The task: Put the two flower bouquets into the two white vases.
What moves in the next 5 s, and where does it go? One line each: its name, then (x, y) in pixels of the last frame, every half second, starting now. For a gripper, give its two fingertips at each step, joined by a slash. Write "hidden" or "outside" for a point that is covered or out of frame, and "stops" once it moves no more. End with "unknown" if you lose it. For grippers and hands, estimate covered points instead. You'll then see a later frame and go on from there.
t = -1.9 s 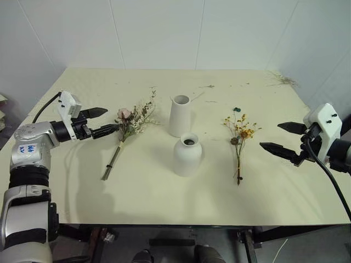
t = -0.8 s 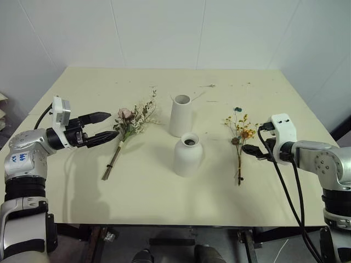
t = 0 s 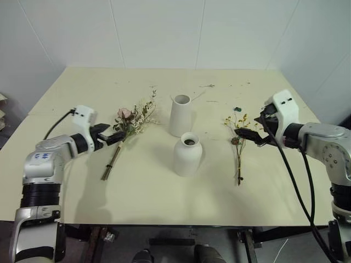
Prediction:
pink rose bouquet: (130, 127) (128, 127) (127, 129) (128, 129) (128, 129) (136, 78) (149, 31) (160, 8) (172, 16) (181, 20) (178, 21)
left gripper: (110, 125)/(126, 134) (121, 141)/(137, 147) (118, 145)/(128, 148) (118, 148)/(126, 151) (118, 150)/(123, 153) (129, 110)/(133, 112) (148, 68)/(152, 70) (169, 16)/(173, 18) (182, 36)/(186, 37) (189, 50)/(193, 52) (186, 54)/(190, 55)
right gripper: (254, 119)/(234, 130) (242, 104)/(227, 123) (237, 100)/(224, 124) (236, 102)/(225, 127) (235, 102)/(225, 129) (241, 105)/(230, 131) (244, 108)/(233, 134) (247, 110)/(233, 135) (249, 110)/(233, 134) (250, 111)/(233, 133) (252, 112)/(234, 134)

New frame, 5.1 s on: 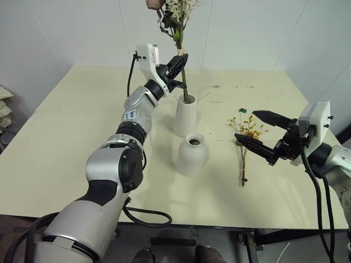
pink rose bouquet: (176, 21) (182, 25) (184, 36) (187, 49) (189, 62) (187, 62) (185, 61) (185, 61) (185, 61) (184, 61) (181, 60)
yellow dried flower bouquet: (245, 141) (245, 141) (245, 141) (245, 141) (245, 141) (243, 140) (241, 140) (240, 140) (241, 140) (242, 130) (246, 79)
left gripper: (184, 53)/(188, 55) (188, 60)/(192, 61) (183, 71)/(200, 74) (183, 76)/(200, 85) (182, 83)/(196, 98) (154, 93)/(162, 111) (126, 104)/(129, 125) (116, 110)/(118, 133) (112, 114)/(114, 139) (111, 116)/(113, 141) (124, 110)/(125, 134)
right gripper: (252, 112)/(234, 134) (253, 112)/(235, 134) (253, 112)/(235, 134) (253, 112)/(235, 134) (253, 112)/(235, 134) (257, 130)/(238, 145) (261, 148)/(241, 156) (255, 152)/(238, 159) (249, 152)/(237, 158) (244, 146)/(237, 150) (241, 104)/(236, 106)

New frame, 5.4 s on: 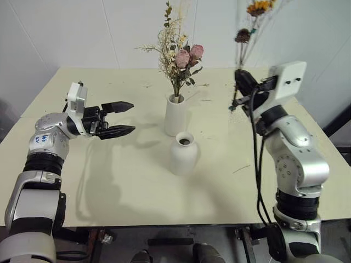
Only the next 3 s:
yellow dried flower bouquet: (248, 38) (196, 40) (184, 58) (193, 69) (188, 92) (190, 116) (194, 114)
left gripper: (134, 105)/(135, 128) (119, 104)/(121, 127) (109, 107)/(111, 129) (111, 108)/(114, 130) (113, 108)/(115, 130) (114, 107)/(117, 129) (115, 105)/(120, 127)
right gripper: (240, 70)/(236, 72) (192, 77)/(188, 79) (181, 98)/(176, 100) (186, 108)/(182, 110) (186, 123)/(179, 129) (207, 128)/(191, 150) (256, 142)/(241, 167)

